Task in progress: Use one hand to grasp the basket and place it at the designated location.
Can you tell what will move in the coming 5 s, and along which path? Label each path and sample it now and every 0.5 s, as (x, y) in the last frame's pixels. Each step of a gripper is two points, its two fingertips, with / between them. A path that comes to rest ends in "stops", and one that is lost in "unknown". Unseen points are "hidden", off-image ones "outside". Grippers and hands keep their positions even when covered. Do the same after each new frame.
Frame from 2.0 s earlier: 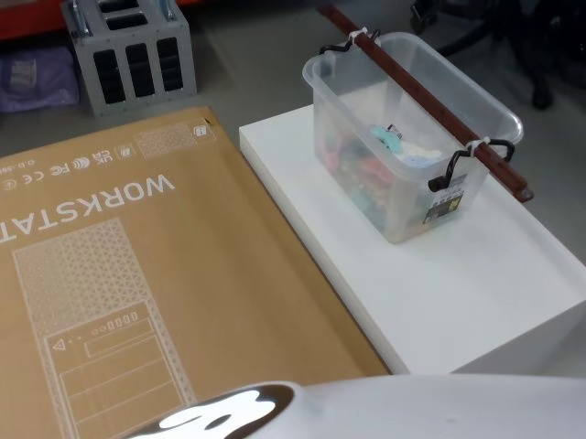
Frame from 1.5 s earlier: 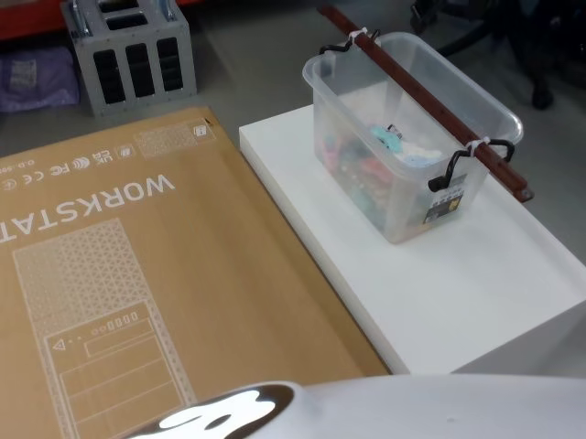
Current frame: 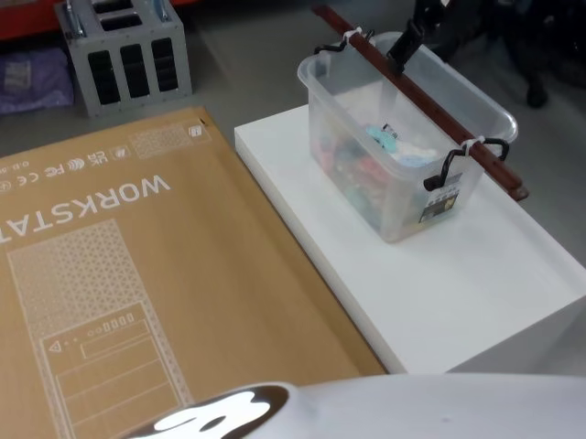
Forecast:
clear plastic basket with brown bar handle: (407, 134) (407, 134) (407, 134) (407, 134) (407, 134) (408, 132) (412, 111) (401, 95) (368, 85) (323, 88) (254, 118)
black robot gripper: (395, 70)/(446, 54) (388, 99)/(437, 81) (388, 106)/(433, 89) (387, 113)/(429, 97) (396, 107)/(417, 95) (403, 101)/(417, 92) (409, 77)/(423, 69) (400, 57)/(413, 48) (369, 43)/(381, 32) (328, 46)/(339, 34) (270, 85)/(278, 70)

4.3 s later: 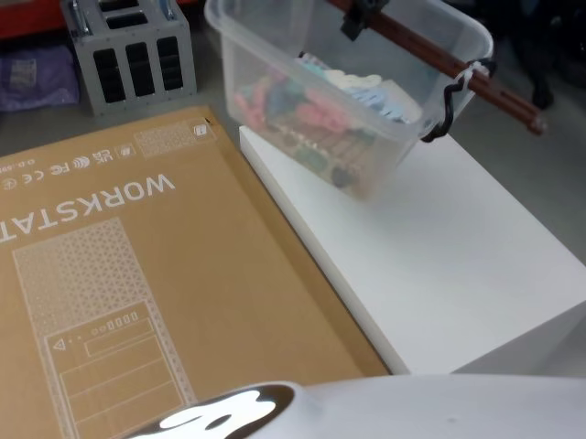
clear plastic basket with brown bar handle: (348, 79) (286, 102) (224, 153) (197, 208) (181, 242) (168, 271) (167, 274) (170, 282) (168, 288) stops
black robot gripper: (350, 34)/(361, 23) (296, 64)/(306, 50) (242, 126)/(248, 109) (213, 188)/(215, 169) (197, 227)/(196, 208) (181, 260)/(178, 241) (183, 266)/(179, 247) (185, 275)/(181, 255) (186, 282)/(181, 260) (187, 286)/(174, 244) (189, 270)/(169, 206)

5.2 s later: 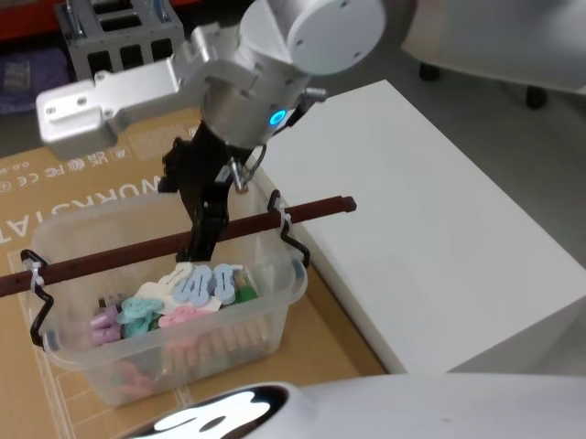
clear plastic basket with brown bar handle: (167, 286) (167, 286) (167, 286) (167, 286) (167, 286) (168, 286) (171, 285) (171, 276) (171, 265) (190, 225) (253, 177)
black robot gripper: (190, 259)/(168, 188) (194, 237)/(174, 165) (193, 234)/(175, 161) (182, 253)/(164, 184) (179, 275)/(161, 210) (183, 277)/(170, 228) (186, 270)/(180, 246) (186, 258)/(183, 239) (185, 244)/(184, 226) (202, 198)/(204, 181) (259, 142)/(264, 127)

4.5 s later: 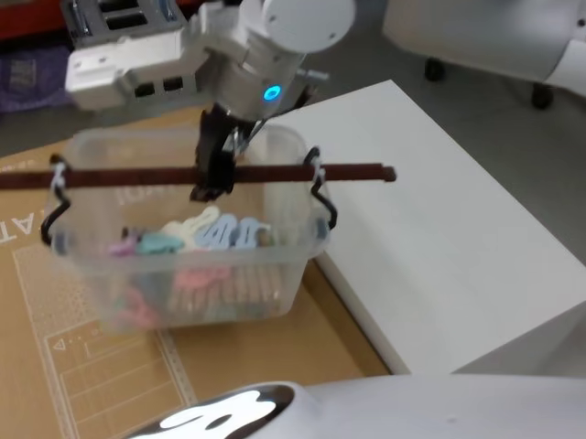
clear plastic basket with brown bar handle: (190, 225) (253, 177) (315, 129) (377, 80) (397, 91) (417, 102) (416, 118) (410, 129) (406, 137) stops
black robot gripper: (202, 198)/(204, 181) (259, 142)/(264, 127) (315, 86)/(324, 74) (372, 30)/(384, 20) (391, 46)/(403, 37) (409, 62)/(423, 53) (406, 80)/(420, 71) (401, 99)/(416, 89) (394, 109)/(415, 98) (381, 86)/(424, 70) (388, 54)/(440, 37)

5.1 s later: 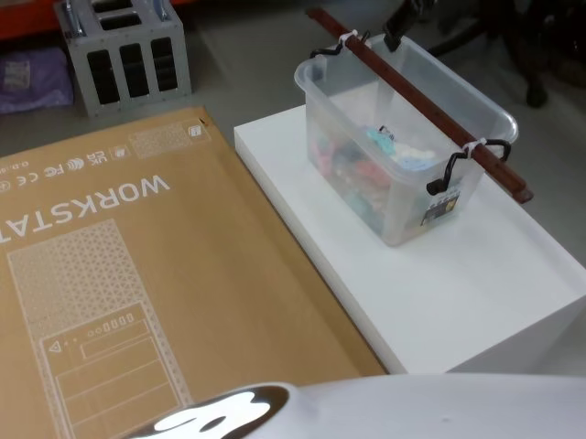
black robot gripper: (392, 47)/(445, 29) (401, 30)/(456, 15) (400, 31)/(455, 15) (404, 32)/(459, 16) stops

